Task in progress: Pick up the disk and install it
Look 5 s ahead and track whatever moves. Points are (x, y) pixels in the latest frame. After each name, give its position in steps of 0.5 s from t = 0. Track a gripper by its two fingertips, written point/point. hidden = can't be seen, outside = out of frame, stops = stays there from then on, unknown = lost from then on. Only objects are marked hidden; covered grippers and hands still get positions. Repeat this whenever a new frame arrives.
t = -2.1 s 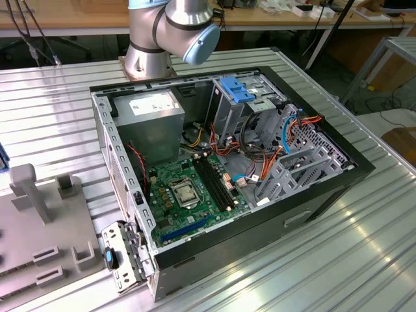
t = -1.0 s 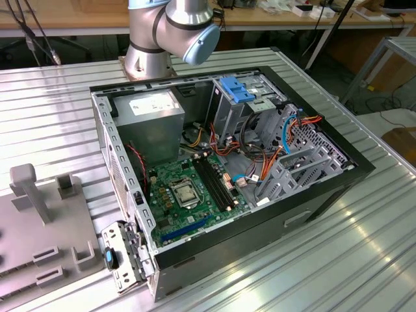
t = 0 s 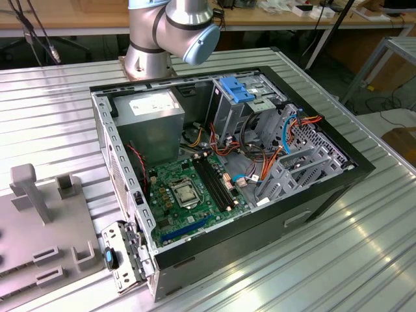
hard disk in blue caddy: hidden hidden hidden hidden hidden (5, 91) (9, 72) (15, 60) (30, 56) (54, 53) (82, 51)
gripper: outside outside outside outside outside outside outside outside outside (20, 12)/(22, 24) (51, 12)/(55, 24)

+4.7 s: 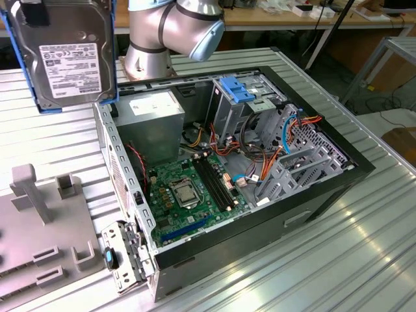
hard disk in blue caddy: (68, 52) (91, 51) (117, 50) (145, 49) (160, 49) (174, 50) (188, 52) (197, 59) (204, 64) (211, 70) (217, 74)
gripper: (36, 12)/(39, 24) (67, 13)/(71, 24) (95, 13)/(101, 24) (127, 15)/(134, 25) (150, 16)/(158, 26) (166, 17)/(174, 27) (172, 23)/(181, 32) (183, 30)/(192, 39) (191, 36)/(200, 45) (199, 41)/(208, 51) (206, 47)/(216, 57)

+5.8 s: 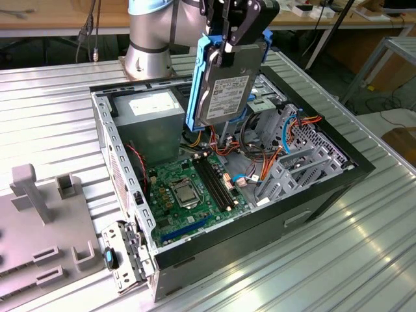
hard disk in blue caddy: (227, 82) (227, 82) (228, 82) (228, 82) (230, 83) (235, 86) (239, 88) (244, 91) (249, 95) (252, 96) (258, 99)
gripper: (215, 55)/(225, 65) (215, 55)/(225, 65) (216, 55)/(226, 65) (216, 55)/(226, 65) (217, 55)/(226, 65) (223, 55)/(233, 65) (229, 58)/(239, 68) (234, 64)/(244, 74) (239, 68)/(249, 79) (242, 69)/(253, 80) (248, 71)/(260, 81)

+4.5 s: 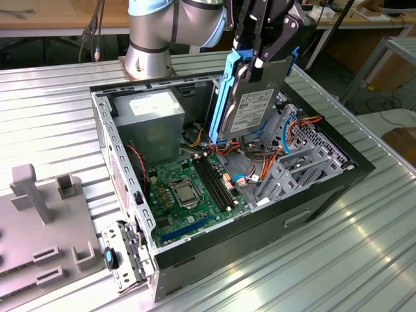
hard disk in blue caddy: (252, 96) (258, 99) (265, 102) (269, 105) (275, 109) (283, 109) (294, 107) (303, 107) (310, 108) (314, 111) (318, 115)
gripper: (242, 69)/(253, 80) (248, 71)/(260, 81) (256, 74)/(267, 84) (260, 77)/(272, 88) (265, 81)/(277, 93) (274, 81)/(287, 92) (289, 80)/(301, 91) (301, 79)/(314, 89) (308, 82)/(321, 92) (314, 88)/(328, 98) (318, 91)/(332, 101)

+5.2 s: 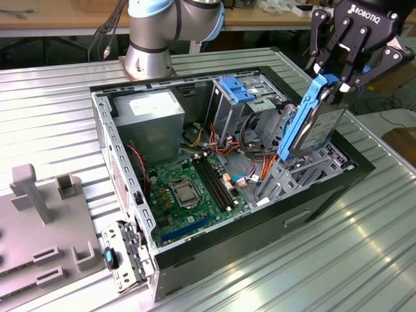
hard disk in blue caddy: (320, 116) (321, 117) (323, 119) (324, 120) (325, 121) (326, 123) (326, 125) stops
gripper: (319, 91)/(332, 101) (320, 92)/(333, 102) (320, 89)/(332, 100) (324, 93)/(336, 104) (326, 96)/(338, 108) (325, 99)/(338, 110) (326, 101)/(338, 113) stops

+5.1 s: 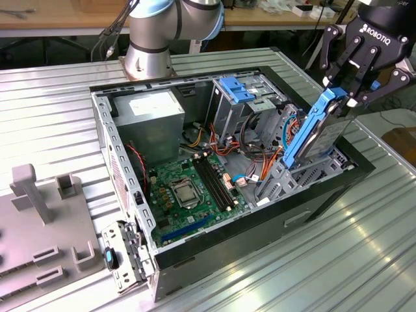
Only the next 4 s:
hard disk in blue caddy: (326, 127) (326, 127) (325, 127) (324, 128) (323, 130) (322, 131) (321, 133) (320, 134) (319, 136)
gripper: (326, 103)/(339, 114) (326, 103)/(339, 114) (325, 103)/(338, 115) (324, 105)/(337, 116) (323, 106)/(335, 118) (322, 108)/(334, 119) (321, 109)/(333, 121) (320, 111)/(332, 122) (319, 113)/(331, 124)

